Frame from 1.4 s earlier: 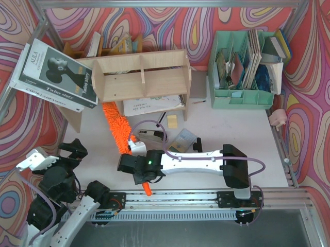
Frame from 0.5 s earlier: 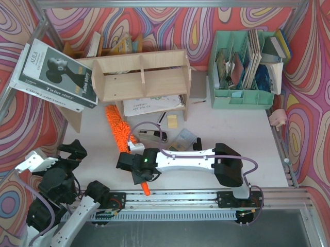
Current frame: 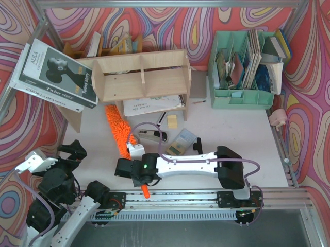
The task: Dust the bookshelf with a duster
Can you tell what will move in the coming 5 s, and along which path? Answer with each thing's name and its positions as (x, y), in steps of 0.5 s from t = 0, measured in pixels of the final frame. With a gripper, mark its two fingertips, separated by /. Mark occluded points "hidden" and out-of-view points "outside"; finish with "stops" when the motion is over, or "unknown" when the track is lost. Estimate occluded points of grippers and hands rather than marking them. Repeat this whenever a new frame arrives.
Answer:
orange duster: (125, 146) (124, 144) (122, 142) (112, 146) (98, 147) (104, 149) (100, 147) (109, 149) (99, 148) (101, 146) (105, 147)
robot's right gripper: (138, 182)/(143, 180) (138, 181)/(143, 179) (137, 181)/(142, 180) (130, 185)/(134, 182) (121, 185)/(126, 182) (125, 184)/(130, 181) (124, 187)/(129, 184) (127, 183)/(131, 181) (125, 187)/(129, 183) (123, 183)/(127, 180) (127, 185)/(131, 182)

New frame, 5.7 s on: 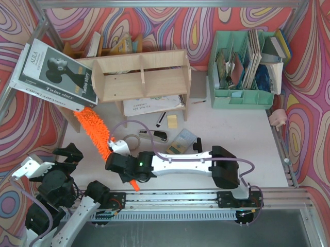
orange duster: (105, 142) (105, 139) (104, 137) (105, 141) (105, 143) (102, 146) (98, 150) (96, 149) (101, 157) (96, 151) (106, 153)
robot's right gripper: (122, 177)/(127, 174) (127, 176)/(130, 173) (122, 170)/(126, 167) (127, 176)/(131, 173) (128, 177)/(132, 173) (138, 186)/(141, 182) (140, 187)/(143, 183) (133, 179)/(137, 175) (139, 185)/(142, 181) (134, 178)/(137, 174) (143, 180)/(145, 176)

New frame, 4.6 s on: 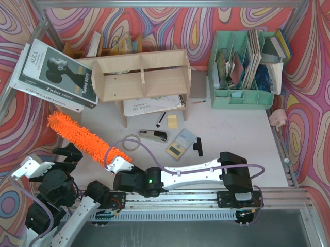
orange duster: (96, 149) (109, 155) (133, 148) (145, 145) (150, 144) (153, 145) (151, 145) (148, 140) (148, 142) (139, 145) (125, 151)
robot's right gripper: (135, 178)/(138, 173) (145, 181)/(147, 177) (169, 177)/(172, 173) (190, 168)/(193, 165) (194, 165)/(197, 161) (189, 175)/(192, 170) (185, 172)/(187, 168) (183, 168)/(186, 164) (184, 169)/(187, 164) (183, 170)/(186, 166) (169, 170)/(171, 165)

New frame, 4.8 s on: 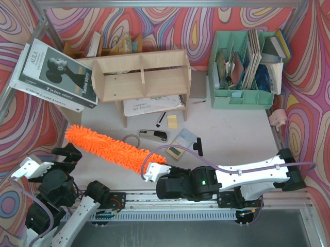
orange duster: (127, 155) (121, 144) (114, 133) (107, 122) (126, 117) (146, 113) (127, 99) (144, 81) (168, 76) (193, 74) (195, 74)
robot's left gripper: (54, 160)/(69, 144) (54, 160)/(68, 144) (54, 160)/(68, 144) (54, 160)/(68, 144) (54, 160)/(68, 144) (54, 160)/(68, 144) (54, 160)/(68, 144) (54, 160)/(68, 144) (54, 160)/(68, 144) (61, 154)/(76, 140) (79, 145)/(96, 134)
robot's right gripper: (174, 175)/(175, 170) (162, 161)/(164, 155) (153, 144)/(155, 139) (162, 144)/(164, 140) (178, 155)/(181, 151) (191, 151)/(194, 146) (167, 140)/(171, 135) (173, 126)/(177, 123) (190, 125)/(195, 123) (208, 122)/(213, 121) (205, 136)/(210, 134)

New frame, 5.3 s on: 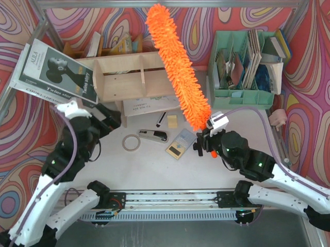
orange duster: (183, 76) (161, 79) (149, 84) (138, 91) (112, 110) (101, 127) (103, 134) (106, 139) (107, 141) (110, 143) (121, 152)
robot's left gripper: (102, 121)/(118, 112) (139, 95)/(154, 90) (154, 86)/(162, 84) (150, 95)/(153, 94) (124, 108)/(125, 106) (110, 125)/(111, 123) (111, 132)/(113, 130) (115, 137)/(116, 135) (115, 139)/(116, 137) (114, 142)/(118, 136) (109, 144)/(120, 133)
robot's right gripper: (197, 134)/(202, 131) (183, 137)/(187, 133) (178, 138)/(181, 134) (178, 142)/(186, 132) (185, 129)/(204, 118) (189, 125)/(208, 116) (187, 126)/(206, 118) (185, 127)/(204, 119) (183, 129)/(202, 121) stops

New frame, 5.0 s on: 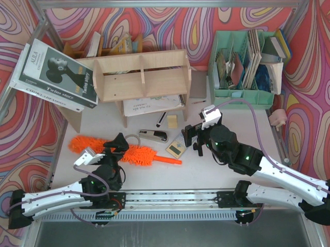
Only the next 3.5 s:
robot's left gripper: (109, 144)/(120, 133) (105, 141)/(119, 130) (112, 133)/(132, 129) (96, 138)/(115, 133) (90, 136)/(108, 131) (90, 130)/(108, 126) (93, 131)/(110, 127) (93, 128)/(109, 123)
robot's right gripper: (183, 130)/(202, 122) (184, 130)/(203, 122) (186, 125)/(205, 123) (203, 119)/(222, 122) (217, 116)/(234, 122) (222, 122)/(239, 126) (217, 121)/(234, 123) (214, 120)/(230, 120)

